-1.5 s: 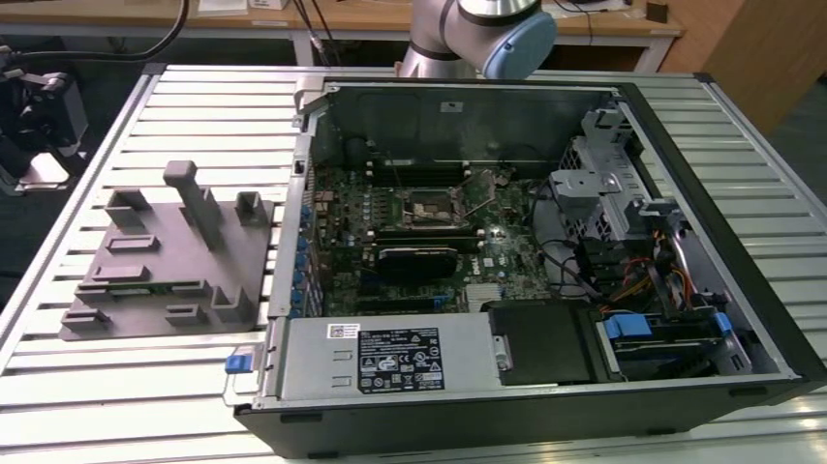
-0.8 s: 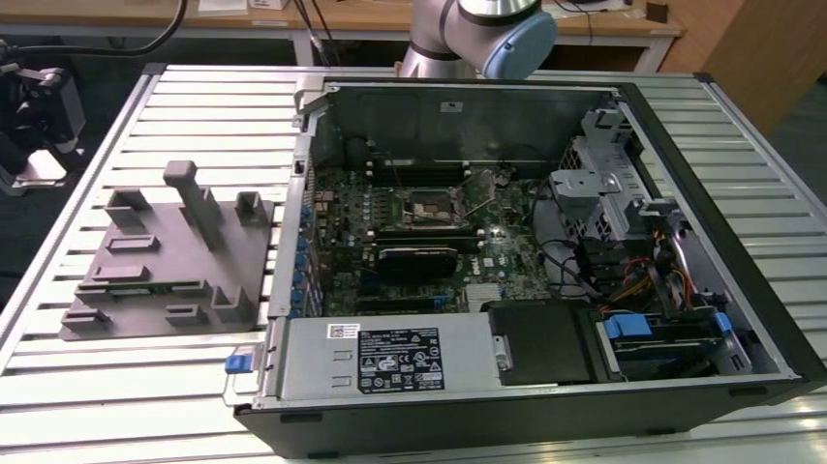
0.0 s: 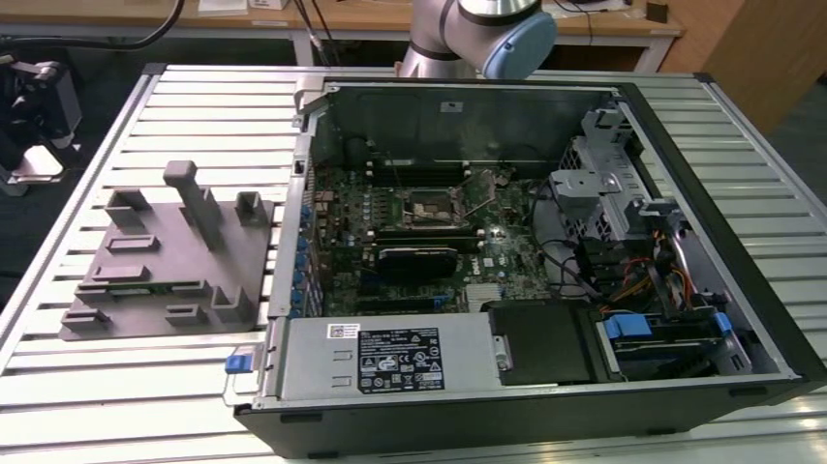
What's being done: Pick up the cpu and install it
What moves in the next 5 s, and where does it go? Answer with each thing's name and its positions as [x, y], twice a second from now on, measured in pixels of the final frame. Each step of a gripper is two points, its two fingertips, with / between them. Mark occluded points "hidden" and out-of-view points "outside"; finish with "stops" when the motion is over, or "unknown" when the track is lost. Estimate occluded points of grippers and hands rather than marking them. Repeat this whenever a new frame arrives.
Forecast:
silver CPU chip: [36, 164] [31, 157] [25, 150] [19, 143] [14, 137] [18, 133] [29, 130] [39, 127] [50, 125] [64, 123] [79, 123]
gripper: [79, 173]/[33, 175] [77, 171]/[31, 173] [75, 169]/[29, 170] [71, 163]/[23, 164] [61, 150]/[12, 151] [51, 138]/[0, 139] [51, 137]/[1, 138] [69, 137]/[19, 138] [94, 137]/[44, 137] [110, 136]/[60, 137] [122, 136]/[72, 137]

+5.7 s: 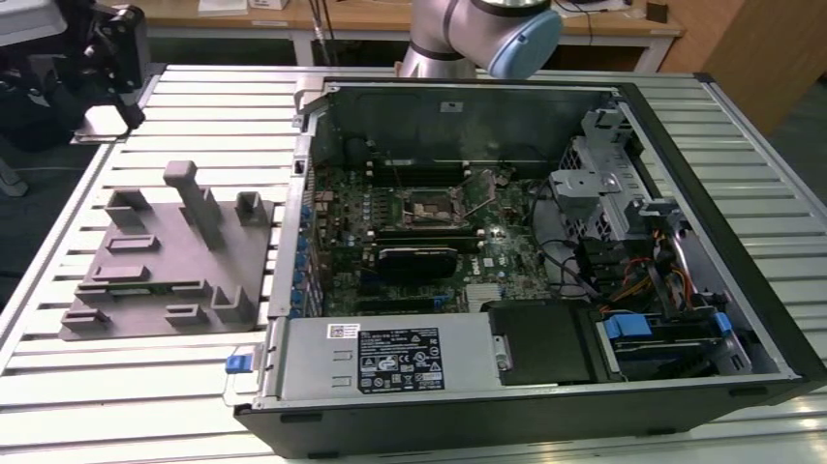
silver CPU chip: [101, 122] [114, 122] [125, 122] [134, 122] [144, 122] [153, 122] [162, 122] [171, 122] [179, 122] [188, 122] [196, 122]
gripper: [141, 136]/[92, 137] [154, 136]/[106, 137] [164, 136]/[116, 137] [173, 136]/[125, 137] [182, 136]/[133, 137] [190, 136]/[142, 137] [198, 136]/[149, 137] [206, 136]/[158, 137] [214, 136]/[166, 136] [222, 135]/[174, 136] [231, 135]/[183, 136]

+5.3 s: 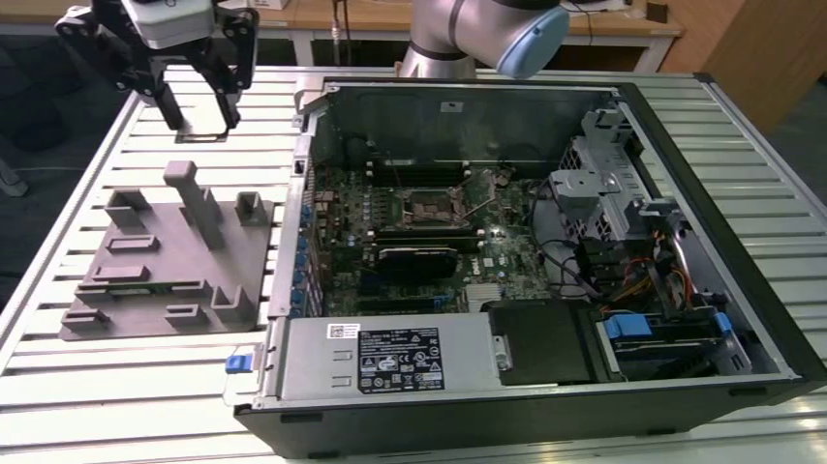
silver CPU chip: [202, 122] [209, 122] [217, 122] [224, 122] [232, 122] [239, 122] [246, 122] [252, 122] [258, 122] [265, 122] [274, 122]
gripper: [235, 135]/[188, 136] [242, 135]/[195, 136] [249, 135]/[202, 136] [257, 135]/[210, 136] [265, 135]/[218, 136] [271, 135]/[224, 136] [276, 135]/[230, 136] [283, 135]/[236, 136] [289, 135]/[243, 136] [295, 135]/[249, 136] [303, 135]/[257, 136]

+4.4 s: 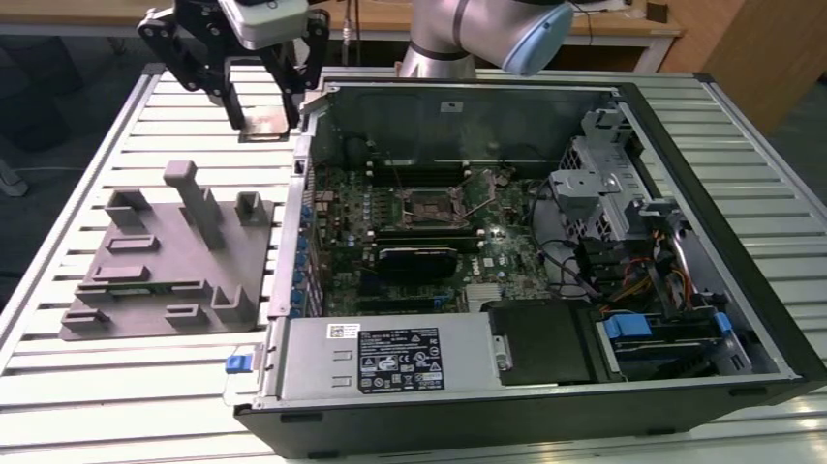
silver CPU chip: [264, 122] [272, 122] [282, 122] [292, 122] [311, 122] [338, 121] [364, 121] [386, 119] [408, 118] [431, 117] [443, 118]
gripper: [294, 135]/[248, 136] [302, 135]/[256, 136] [311, 135]/[265, 135] [321, 135]/[275, 135] [338, 134]/[293, 135] [366, 134]/[321, 135] [388, 132]/[344, 133] [409, 129]/[366, 130] [430, 128]/[388, 129] [451, 128]/[409, 129] [462, 128]/[420, 129]

